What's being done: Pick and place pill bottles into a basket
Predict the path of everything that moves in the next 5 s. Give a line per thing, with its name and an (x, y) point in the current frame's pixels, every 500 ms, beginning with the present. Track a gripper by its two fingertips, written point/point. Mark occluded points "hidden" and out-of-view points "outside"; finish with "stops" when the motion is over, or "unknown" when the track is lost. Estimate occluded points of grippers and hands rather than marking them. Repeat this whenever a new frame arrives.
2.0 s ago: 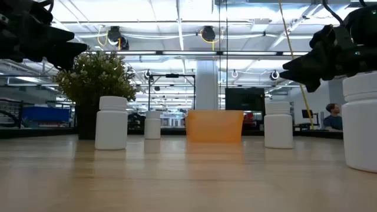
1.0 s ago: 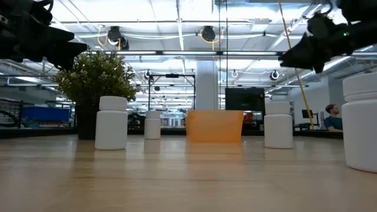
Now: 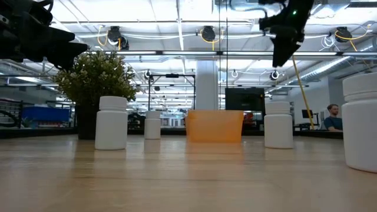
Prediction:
robot's right gripper: (272, 63)/(278, 61) (273, 83)/(279, 81) (274, 96)/(281, 94) (278, 108)/(284, 105) (272, 107)/(279, 105) (271, 107)/(278, 105) (272, 109)/(279, 107) (274, 113)/(282, 111) (276, 113)/(281, 111) (266, 106)/(268, 106) (227, 70)/(230, 72)

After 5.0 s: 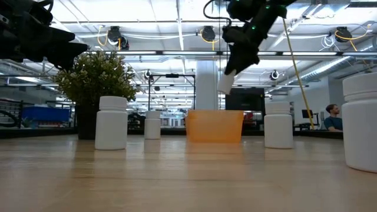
white pill bottle: (227, 81) (218, 101) (219, 114) hidden hidden hidden hidden hidden hidden hidden hidden
robot's left gripper: (87, 48)/(75, 38) (87, 48)/(75, 38) (87, 48)/(75, 38) (87, 49)/(74, 39) (87, 49)/(74, 39) (87, 49)/(74, 39) (88, 49)/(75, 40) (94, 53)/(87, 43) (114, 30)/(112, 23) (137, 28)/(138, 22) (147, 61)/(147, 58)
robot's right gripper: (227, 70)/(230, 72) (223, 97)/(225, 98) (219, 111)/(222, 111) (217, 115)/(219, 115) (214, 116)/(220, 116) (209, 68)/(215, 73) (248, 27)/(249, 38) (275, 40)/(272, 52) (274, 46)/(272, 57) stops

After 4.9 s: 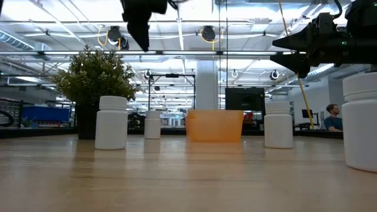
white pill bottle: (153, 125) (153, 125) (153, 125) (153, 125) (153, 125) (153, 125) (153, 125) (153, 125) (153, 122) (159, 102) (183, 75)
robot's left gripper: (148, 53)/(148, 49) (162, 81)/(158, 79) (164, 97)/(159, 98) (155, 111)/(151, 111) (153, 120)/(147, 121) (158, 119)/(155, 121) (156, 120)/(153, 121) (156, 120)/(153, 121) (156, 119)/(154, 120) (166, 94)/(163, 94) (185, 66)/(184, 65)

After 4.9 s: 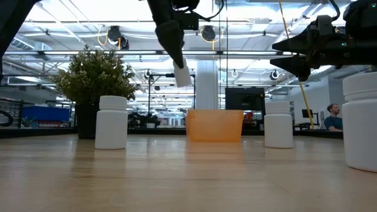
white pill bottle: (182, 72) (188, 87) (193, 101) hidden hidden hidden hidden hidden hidden hidden hidden
robot's left gripper: (183, 67)/(182, 67) (190, 76)/(190, 75) (196, 96)/(195, 94) (195, 115)/(195, 115) (196, 117)/(195, 116) (201, 115)/(199, 114) (200, 82)/(200, 79) (162, 27)/(145, 2) (137, 42)/(110, 30) (130, 88)/(104, 81) (131, 91)/(105, 83)

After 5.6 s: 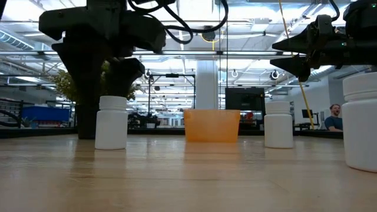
white pill bottle: (111, 123) (111, 123) (111, 123) (118, 123) (166, 73) (191, 60) (193, 81) (194, 101) (190, 114) (188, 117) (188, 118)
robot's left gripper: (120, 113)/(93, 109) (123, 112)/(96, 108) (122, 112)/(102, 109) (126, 111)/(114, 111) (168, 65)/(161, 65) (191, 54)/(189, 53) (196, 86)/(194, 87) (195, 92)/(194, 93) (191, 107)/(189, 107) (189, 109)/(187, 110) (188, 111)/(186, 111)

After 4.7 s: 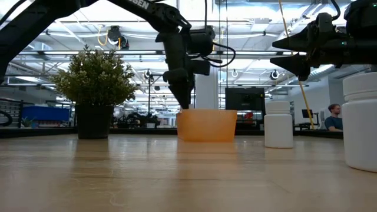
robot's left gripper: (189, 110)/(187, 110) (191, 110)/(189, 111) (191, 110)/(189, 111) (192, 110)/(190, 110) (194, 109)/(192, 110) (206, 79)/(207, 79) (205, 10)/(205, 2) (174, 1)/outside outside (143, 10)/(142, 2) (139, 6)/outside
robot's right gripper: (274, 50)/(272, 62) (274, 50)/(272, 62) (274, 50)/(272, 62) (274, 50)/(272, 62) (274, 50)/(272, 62) (274, 50)/(272, 63) (275, 48)/(271, 63) (278, 3)/(270, 23) outside/(250, 14) (265, 51)/(264, 58) (283, 75)/(280, 79)

